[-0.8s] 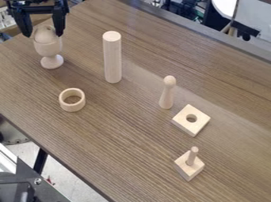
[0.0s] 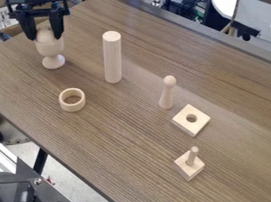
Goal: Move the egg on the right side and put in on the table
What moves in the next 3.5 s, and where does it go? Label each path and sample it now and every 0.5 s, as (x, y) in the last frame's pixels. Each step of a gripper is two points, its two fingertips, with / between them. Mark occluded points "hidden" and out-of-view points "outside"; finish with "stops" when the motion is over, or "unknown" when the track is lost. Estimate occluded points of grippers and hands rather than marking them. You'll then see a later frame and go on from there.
wooden egg: (47, 38) (42, 17) (35, 15) (47, 26) (46, 27) (45, 40) (47, 55) (46, 55)
wooden egg cup: (51, 52) (49, 31) (84, 56) (91, 59) stops
black robot gripper: (32, 40)/(58, 38) (27, 19)/(53, 16) (19, 16)/(47, 16) (31, 27)/(56, 26) (29, 29)/(55, 28) (28, 42)/(54, 42) (32, 55)/(57, 56) (30, 59)/(58, 61)

